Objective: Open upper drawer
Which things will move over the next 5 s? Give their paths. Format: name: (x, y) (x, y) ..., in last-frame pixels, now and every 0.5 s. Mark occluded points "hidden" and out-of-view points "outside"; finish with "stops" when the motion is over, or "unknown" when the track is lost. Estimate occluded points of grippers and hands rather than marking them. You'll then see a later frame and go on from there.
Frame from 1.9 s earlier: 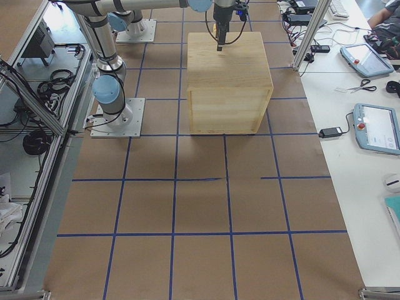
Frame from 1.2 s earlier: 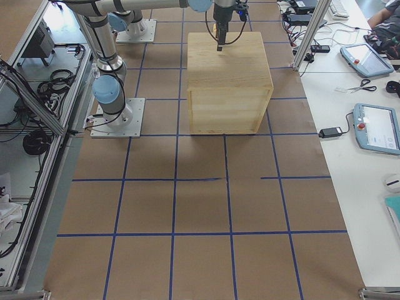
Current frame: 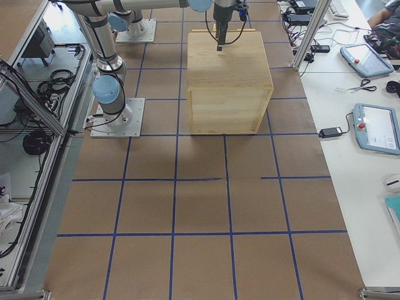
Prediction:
wooden upper drawer: (226, 55) (225, 51) (225, 48) (224, 44) (224, 40) (224, 36) (223, 35) stops

